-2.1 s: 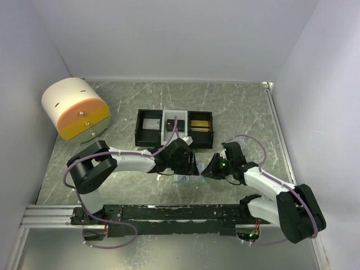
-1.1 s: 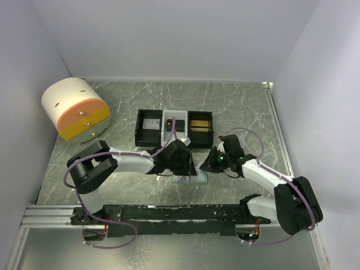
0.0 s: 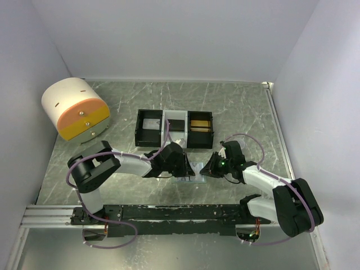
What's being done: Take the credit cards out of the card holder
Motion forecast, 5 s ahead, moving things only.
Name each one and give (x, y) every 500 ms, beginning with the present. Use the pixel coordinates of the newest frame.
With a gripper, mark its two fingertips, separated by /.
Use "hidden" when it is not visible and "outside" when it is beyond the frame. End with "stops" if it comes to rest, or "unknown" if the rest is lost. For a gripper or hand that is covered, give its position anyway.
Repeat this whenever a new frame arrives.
silver credit card: (188, 171) (188, 171) (188, 171) (188, 171) (188, 171) (187, 171) (187, 171) (186, 171) (186, 170) (182, 165) (179, 161)
robot's left gripper: (191, 176)/(195, 175) (191, 175)/(192, 175) (190, 176)/(191, 175) (189, 176)/(189, 176) (186, 176)/(186, 176) (187, 176)/(187, 176) (187, 176)/(187, 176) (187, 176)/(190, 176) (190, 176)/(191, 176) (187, 175)/(187, 175) (180, 166)/(180, 166)
robot's right gripper: (201, 172)/(202, 173) (200, 172)/(201, 173) (199, 172)/(201, 173) (199, 172)/(201, 173) (199, 171)/(201, 172) (195, 167)/(197, 169) (194, 172)/(197, 173) (194, 172)/(197, 173) (194, 172)/(196, 173) (194, 171)/(198, 172) (192, 156)/(197, 157)

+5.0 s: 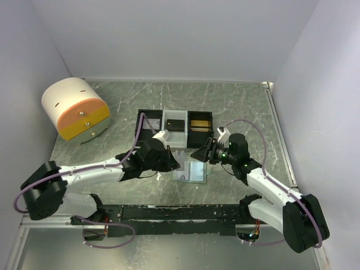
silver credit card: (179, 160) (163, 151) (170, 150) (170, 150) (172, 149) (172, 148) (172, 147) (170, 139) (165, 130) hidden hidden
robot's left gripper: (179, 165)/(179, 165) (163, 158)/(163, 158) (169, 158)/(169, 158) (169, 159)/(169, 159) (170, 157)/(170, 157) (171, 158)/(171, 158) (168, 157)/(171, 159) (140, 148)/(157, 147) (98, 144)/(117, 136) (91, 140)/(110, 134) (87, 140)/(107, 133)
robot's right gripper: (191, 155)/(197, 156) (184, 150)/(188, 151) (173, 151)/(175, 151) (172, 151)/(173, 151) (173, 151)/(173, 151) (173, 152)/(173, 152) (173, 151)/(173, 151) (171, 138)/(171, 138) (162, 128)/(163, 128) (149, 123)/(150, 122) (149, 122)/(150, 122)

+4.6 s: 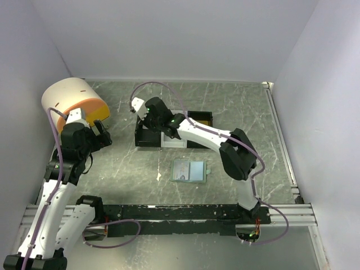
robot's left gripper: (89, 140)/(108, 134) (87, 140)/(107, 133) (86, 140)/(106, 133) (86, 140)/(106, 133) (86, 140)/(106, 133) (87, 140)/(107, 134) (87, 140)/(107, 134) (88, 140)/(107, 134) (89, 140)/(108, 134) (91, 140)/(111, 134) (109, 138)/(126, 135)
robot's right gripper: (148, 124)/(148, 123) (150, 122)/(150, 121) (150, 119)/(150, 119) (151, 119)/(151, 118) (151, 120)/(152, 119) (152, 125)/(153, 119) (153, 127)/(154, 119) (152, 128)/(154, 118) (154, 114)/(167, 100) (177, 139)/(194, 135) (180, 158)/(194, 158)

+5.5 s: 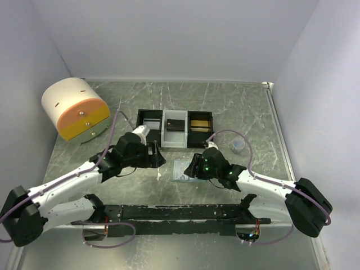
green card holder: (189, 172) (188, 172) (183, 172) stops
robot's left gripper: (151, 160)/(165, 161) (161, 165)/(173, 165) (164, 166)/(173, 167) (168, 174)/(171, 174) (169, 175)/(169, 175) (168, 175)/(168, 175) (168, 175)/(168, 175) (168, 175)/(168, 175) (166, 173)/(168, 173) (174, 174)/(176, 174) (172, 175)/(172, 175)
robot's right gripper: (185, 172)/(192, 173) (185, 170)/(188, 171) (179, 171)/(181, 172) (179, 172)/(182, 172) (181, 172)/(182, 172) (184, 173)/(185, 173) stops

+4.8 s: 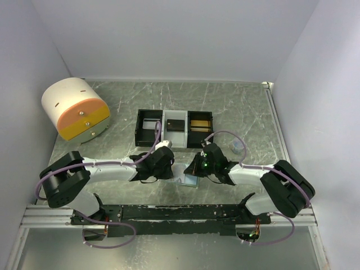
robot's left gripper: (171, 175)/(172, 175) (172, 175)/(172, 175) (172, 176)/(173, 176) (179, 173)/(183, 174) (179, 176)/(181, 176) (178, 176)/(180, 176) (175, 175)/(178, 175) stops

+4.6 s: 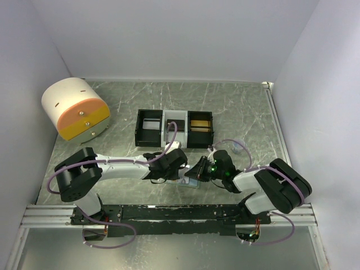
silver credit card: (184, 175) (184, 175) (185, 174) (185, 173) (190, 171) (190, 164) (184, 168) (179, 167) (177, 165) hidden hidden
robot's left gripper: (176, 176)/(176, 176) (176, 176)/(176, 176) (176, 176)/(176, 176) (176, 176)/(176, 176) (172, 175)/(173, 176) (155, 164)/(170, 166) (128, 145)/(147, 144) (98, 139)/(117, 134) (92, 136)/(112, 131) (85, 136)/(106, 129) (81, 139)/(101, 130)
robot's right gripper: (185, 174)/(186, 175) (187, 174)/(188, 174) (185, 172)/(188, 174) (187, 170)/(187, 170) (192, 166)/(193, 166) (191, 162)/(191, 162) (183, 166)/(184, 166) (178, 165)/(179, 165) (172, 156)/(172, 155) (155, 136)/(155, 135) (145, 128)/(145, 127)

